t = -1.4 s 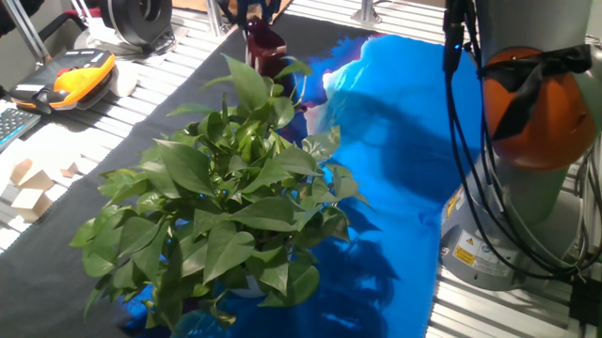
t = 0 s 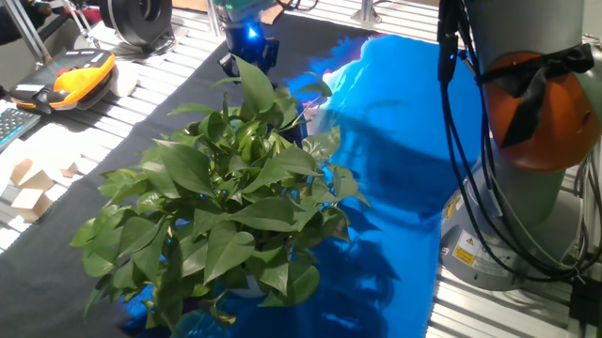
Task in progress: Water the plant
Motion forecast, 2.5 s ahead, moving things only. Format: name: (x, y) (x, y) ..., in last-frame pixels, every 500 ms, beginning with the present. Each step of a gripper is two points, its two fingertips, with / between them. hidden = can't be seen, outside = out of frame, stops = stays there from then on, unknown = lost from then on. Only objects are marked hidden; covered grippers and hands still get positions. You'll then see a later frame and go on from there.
gripper: (250, 91)/(263, 84) (252, 95)/(265, 88) (249, 89)/(262, 82) (246, 90)/(264, 81) (240, 72)/(263, 61) (253, 59)/(265, 53)

